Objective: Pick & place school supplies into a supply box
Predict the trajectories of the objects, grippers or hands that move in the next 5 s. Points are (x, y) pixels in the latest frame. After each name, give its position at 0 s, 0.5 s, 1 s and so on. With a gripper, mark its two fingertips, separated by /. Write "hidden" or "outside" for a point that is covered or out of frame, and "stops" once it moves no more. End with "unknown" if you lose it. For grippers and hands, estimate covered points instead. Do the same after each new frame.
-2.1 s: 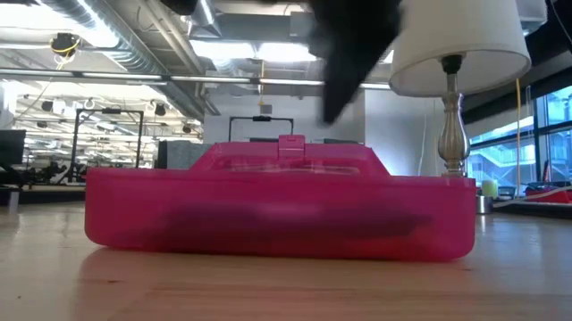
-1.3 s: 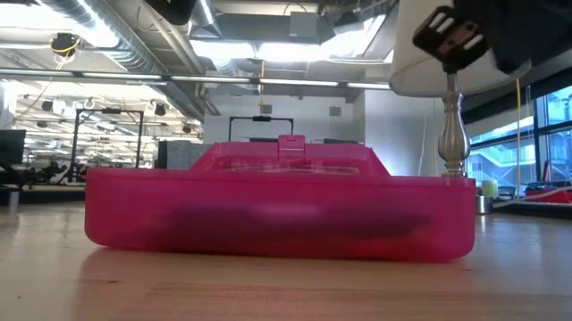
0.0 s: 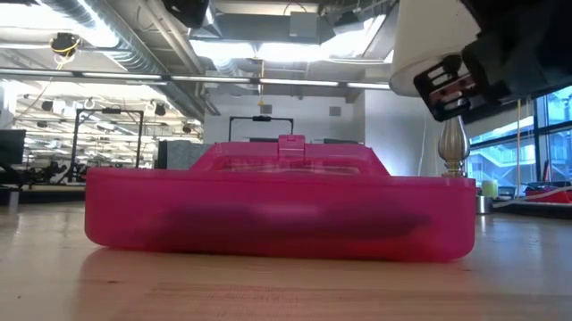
black pen: hidden hidden hidden hidden hidden hidden hidden hidden hidden (228, 99) (263, 47)
robot's left gripper: outside (250, 8)/outside (199, 114)/(201, 106) (188, 159)/(187, 162) (200, 196)/(196, 199) (192, 214)/(188, 217) (192, 216)/(190, 217) (189, 217)/(189, 217) (171, 188)/(171, 188) (193, 117)/(194, 117) (238, 33)/(238, 31)
robot's right gripper: (506, 87)/(502, 89) (496, 70)/(494, 72) (493, 83)/(491, 84) (487, 91)/(486, 92) (489, 100)/(488, 102) (489, 110)/(487, 111) (489, 116)/(488, 117) stops

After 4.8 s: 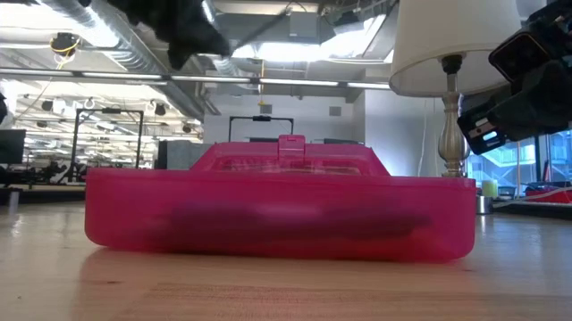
black pen: (256, 34) (273, 67) (287, 102) (292, 147) (302, 168) (315, 160) hidden hidden hidden hidden hidden
robot's left gripper: (231, 54)/(231, 53) (227, 37)/(226, 34) (217, 124)/(215, 123) (210, 157)/(207, 155) (214, 178)/(211, 177) (237, 169)/(233, 167) (236, 170)/(232, 167) (234, 130)/(227, 126) (211, 104)/(204, 101) (233, 58)/(230, 53) (205, 63)/(203, 59)
robot's right gripper: (490, 115)/(488, 116) (489, 115)/(488, 116) (489, 114)/(487, 115) (489, 115)/(488, 116) (489, 115)/(488, 116) (489, 115)/(488, 116) (489, 115)/(488, 116) (487, 112)/(485, 113) (463, 111)/(462, 112) (452, 110)/(440, 125) (416, 97)/(413, 110)

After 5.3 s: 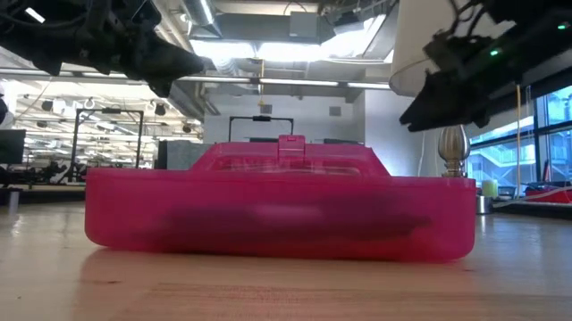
robot's right gripper: (400, 120)/(408, 127) (382, 160)/(394, 164) (374, 186)/(387, 190) (361, 203)/(374, 207) (369, 217)/(382, 217) (375, 220)/(382, 220) (378, 220)/(381, 219) (376, 211)/(378, 211) (376, 174)/(376, 174) (393, 173)/(394, 173) (383, 175)/(395, 177)

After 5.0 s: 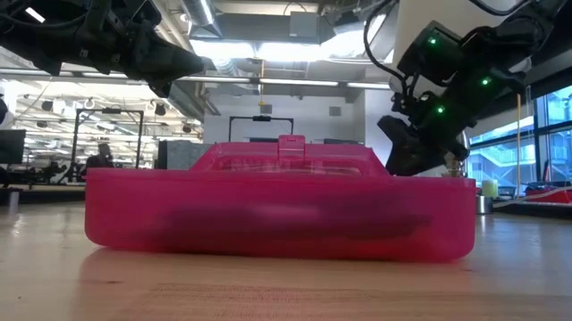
robot's right gripper: (383, 175)/(395, 177) (392, 191)/(405, 194) (398, 195)/(410, 198) (400, 194)/(411, 196) (399, 210)/(410, 211) (398, 220)/(408, 219) (401, 220)/(404, 220) (400, 219)/(402, 218) (396, 215)/(397, 215) (388, 211)/(389, 211) (386, 209)/(387, 210)

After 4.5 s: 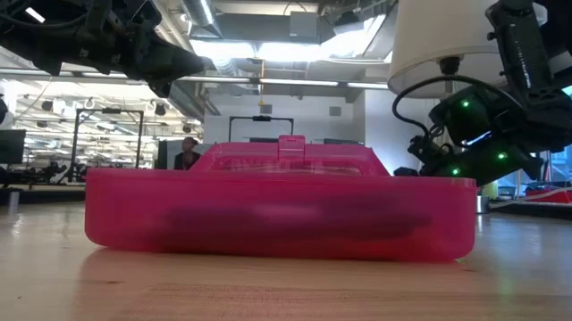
tan wooden pencil: hidden hidden hidden hidden hidden (293, 113) (292, 164) hidden hidden hidden hidden
robot's right gripper: (388, 211)/(389, 211) (386, 209)/(387, 210) (384, 203)/(385, 203) (386, 170)/(387, 170) (365, 88)/(364, 90) (344, 111)/(343, 113) (363, 150)/(360, 152) (359, 170)/(354, 172) (362, 172)/(352, 173) (394, 82)/(379, 91) (443, 85)/(430, 94)

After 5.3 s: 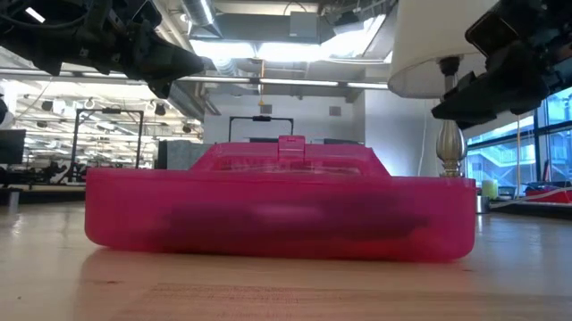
robot's left gripper: (203, 65)/(201, 61) (203, 65)/(201, 61) (208, 78)/(206, 68) (208, 83)/(208, 67) (193, 132)/(200, 128) (206, 162)/(210, 162) (214, 178)/(216, 180) (227, 192)/(230, 194) (230, 216)/(232, 218) (231, 217)/(232, 218) (231, 213)/(232, 213)

